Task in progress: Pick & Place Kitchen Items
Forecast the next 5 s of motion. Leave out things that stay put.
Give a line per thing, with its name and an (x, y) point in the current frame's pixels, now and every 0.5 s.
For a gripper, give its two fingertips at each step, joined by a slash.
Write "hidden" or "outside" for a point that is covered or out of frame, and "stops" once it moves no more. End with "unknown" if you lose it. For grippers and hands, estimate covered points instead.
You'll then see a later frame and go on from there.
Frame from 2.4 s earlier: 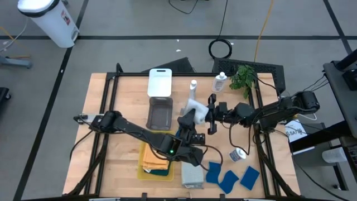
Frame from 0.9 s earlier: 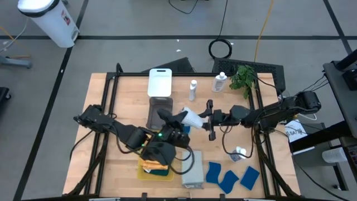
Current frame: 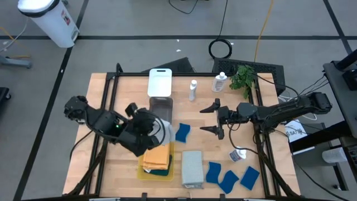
light grey cloth: (162, 132) (161, 157) (159, 170) (157, 165) (156, 160) (155, 158) (155, 156) (156, 154) stops
robot's left gripper: (157, 122)/(157, 122) (150, 159)/(150, 160) (151, 172)/(152, 172) (149, 162)/(150, 163) (150, 147)/(150, 148) (148, 140)/(148, 140) (149, 136)/(152, 141) (147, 131)/(153, 140) (155, 156)/(157, 165) (155, 157)/(156, 165) (157, 138)/(159, 147)

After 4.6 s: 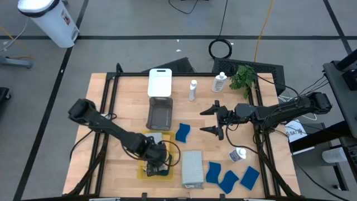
grey cloth with tag: (192, 169) (192, 169) (192, 169) (192, 169) (192, 169) (193, 167) (195, 154) (195, 146) (194, 143) stops
blue wavy sponge: (182, 133) (182, 133) (182, 133) (182, 133) (182, 133) (182, 132) (182, 126) (182, 122) (182, 119) stops
robot's left gripper: (156, 155)/(157, 163) (156, 131)/(158, 141) (153, 114)/(154, 122) (136, 105)/(137, 112) stops
robot's right gripper: (200, 127)/(199, 114) (200, 127)/(200, 114) (200, 128)/(200, 116) (201, 145)/(199, 132) (193, 159)/(191, 157) (194, 156)/(194, 156) (198, 138)/(198, 138) (198, 145)/(198, 145) (195, 144)/(195, 144) (196, 124)/(196, 124) (199, 124)/(201, 118)

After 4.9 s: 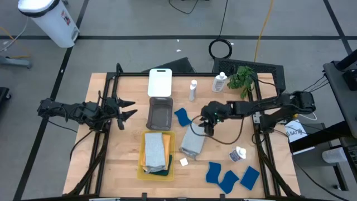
grey cloth with tag: (194, 140) (194, 140) (193, 141) (194, 139) (195, 138) (196, 137) (195, 140) (196, 146) (194, 148) (193, 150) (193, 152)
robot's left gripper: (136, 103)/(138, 110) (136, 103)/(138, 110) (136, 103)/(138, 110) (136, 103)/(138, 110) (138, 104)/(140, 110) (156, 112)/(157, 118) (184, 122)/(184, 130) (191, 127)/(191, 134) (188, 128)/(188, 136) (194, 135)/(193, 143) (196, 137)/(194, 144)
robot's right gripper: (198, 125)/(199, 120) (202, 127)/(205, 120) (199, 135)/(201, 128) (200, 131)/(201, 129) (202, 129)/(202, 128) (203, 131)/(203, 131) (202, 135)/(202, 135) (204, 140)/(204, 140) (200, 143)/(200, 143) (197, 145)/(197, 145) (198, 145)/(198, 145)

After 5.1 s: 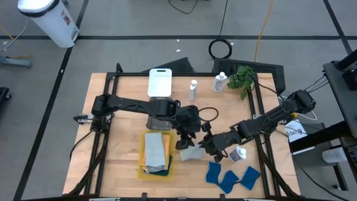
grey cloth with tag: (193, 152) (193, 152) (193, 151) (192, 147) (186, 142) (174, 142) (160, 177) (162, 174) (162, 164) (161, 161) (158, 156)
robot's left gripper: (196, 138)/(194, 145) (195, 137)/(195, 145) (195, 139)/(194, 143) (193, 137)/(193, 137) (184, 131)/(184, 131) (167, 137)/(167, 137) (153, 172)/(153, 172) (155, 166)/(155, 166) (155, 155)/(155, 155) (152, 150)/(152, 150) (147, 142)/(147, 142)
robot's right gripper: (198, 145)/(198, 145) (198, 145)/(198, 145) (198, 145)/(198, 145) (198, 146)/(197, 143) (205, 142)/(203, 133) (208, 140)/(207, 131) (208, 140)/(207, 131) (207, 142)/(206, 133) (208, 145)/(206, 136) stops

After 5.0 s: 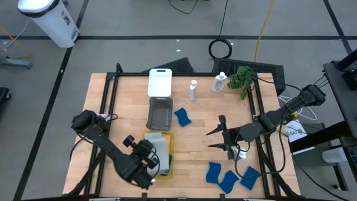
robot's left gripper: (147, 142)/(147, 142) (149, 139)/(149, 140) (144, 138)/(146, 139) (143, 137)/(150, 146) (151, 148)/(154, 158) (154, 159)/(155, 163) (157, 156)/(157, 157) (154, 155)/(154, 157) (154, 163)/(155, 166) (154, 156)/(154, 167) (145, 120)/(148, 131)

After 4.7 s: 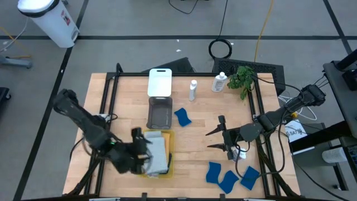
blue wavy sponge: (213, 173) (213, 173) (213, 173) (213, 173) (213, 173) (213, 173) (210, 173) (201, 174) stops
blue wavy sponge: (228, 182) (228, 182) (228, 182) (228, 182) (228, 182) (228, 182) (226, 181) (219, 179) stops
blue rectangular sponge: (249, 178) (249, 178) (249, 178) (249, 178) (249, 178) (249, 178) (242, 175) (228, 167) stops
white labelled bottle: (237, 154) (237, 154) (237, 154) (237, 154) (237, 154) (237, 154) (227, 153) (205, 151) (202, 149) stops
robot's left gripper: (154, 143)/(154, 156) (143, 120)/(143, 130) (133, 114)/(132, 124) stops
robot's right gripper: (207, 145)/(205, 136) (208, 145)/(206, 136) (209, 146)/(207, 137) (226, 173)/(221, 165) (247, 180)/(246, 180) (249, 181)/(249, 181) (235, 170)/(235, 170) (226, 163)/(226, 163) (225, 171)/(223, 161) (230, 167)/(226, 156) (232, 160)/(231, 156)

